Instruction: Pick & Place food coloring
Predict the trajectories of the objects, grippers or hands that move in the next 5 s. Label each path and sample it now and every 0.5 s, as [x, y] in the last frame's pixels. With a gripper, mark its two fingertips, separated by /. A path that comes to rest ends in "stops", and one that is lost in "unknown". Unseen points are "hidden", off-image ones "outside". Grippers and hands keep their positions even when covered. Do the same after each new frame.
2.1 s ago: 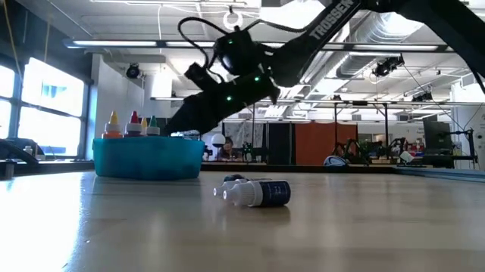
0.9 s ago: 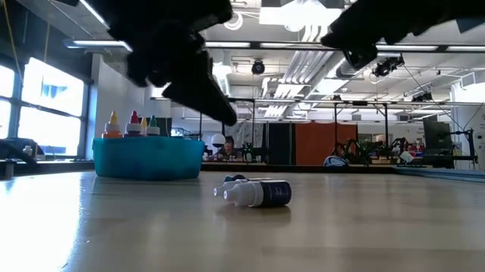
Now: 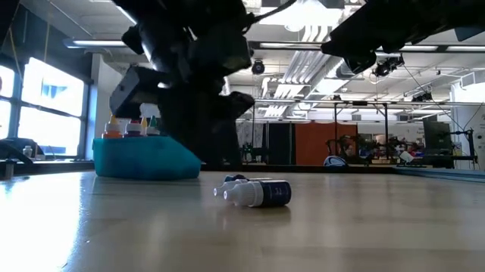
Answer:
dark-labelled food coloring bottle with white cap: [258, 193] [258, 193] [258, 193] [258, 193] [258, 193] [258, 193] [258, 193] [231, 190] [204, 187] [183, 184] [183, 184]
white-labelled food coloring bottle with white cap: [244, 189] [244, 189] [244, 189] [244, 189] [246, 189] [248, 189] [251, 189] [212, 186] [174, 182] [143, 180] [142, 180]
purple food coloring bottle: [236, 182] [236, 181] [195, 152] [153, 123] hidden hidden hidden hidden hidden hidden hidden
robot's left gripper: [240, 165]/[224, 168] [243, 191]/[231, 198] [233, 163]/[231, 165] [167, 105]/[168, 109] [152, 145]/[152, 151] [196, 91]/[200, 92] [198, 69]/[202, 69] [196, 68]/[200, 68] [192, 56]/[197, 56] [183, 56]/[188, 56] [182, 56]/[188, 56]
robot's right gripper: [329, 38]/[321, 49] [329, 39]/[321, 49] [329, 40]/[321, 50] [329, 40]/[321, 50] [317, 57]/[308, 66] [279, 92]/[257, 108] [260, 198]/[236, 191] [257, 207]/[239, 199] [230, 187]/[225, 185] [211, 143]/[203, 145] [175, 181]/[174, 177]

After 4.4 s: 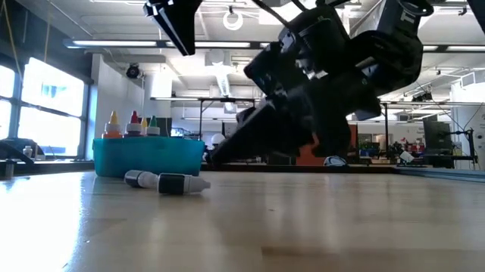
robot's left gripper: [186, 55]/[192, 55] [183, 56]/[188, 56] [179, 57]/[184, 57] [162, 49]/[166, 49] [157, 33]/[163, 33] [131, 24]/[131, 22] [162, 122]/[155, 119] [155, 165]/[145, 164] [144, 179]/[133, 181] [148, 187]/[144, 185] [151, 183]/[150, 182]
robot's right gripper: [215, 160]/[209, 159] [181, 157]/[179, 156] [177, 211]/[177, 206] [169, 88]/[173, 88] [157, 121]/[161, 123] [179, 75]/[181, 78] outside outside [289, 40]/[286, 46] [296, 45]/[291, 50] [298, 44]/[293, 50]

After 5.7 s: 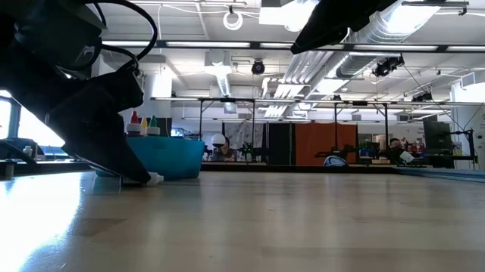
white-labelled food coloring bottle with white cap: [141, 178] [157, 158] [184, 101] hidden hidden hidden hidden hidden hidden hidden hidden
robot's left gripper: [141, 193]/[141, 192] [172, 163]/[173, 161] [193, 107]/[197, 108] [177, 140]/[184, 143] [169, 54]/[174, 55] [108, 28]/[108, 24] [105, 57]/[98, 53] [90, 63]/[78, 59] [89, 65]/[76, 63] [82, 63]/[66, 59] [81, 62]/[66, 59]
robot's right gripper: [298, 44]/[292, 50] [298, 44]/[292, 50] [297, 44]/[292, 50] [297, 44]/[292, 50] [325, 10]/[320, 18] [372, 25]/[363, 33] [400, 45]/[387, 52] [401, 66]/[387, 70] stops

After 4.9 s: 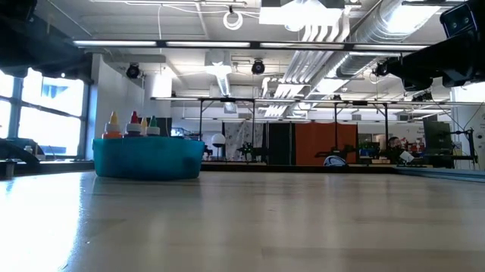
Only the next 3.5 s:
robot's left gripper: [81, 62]/[66, 59] [76, 58]/[59, 54] [29, 24]/outside [88, 49]/[71, 43] stops

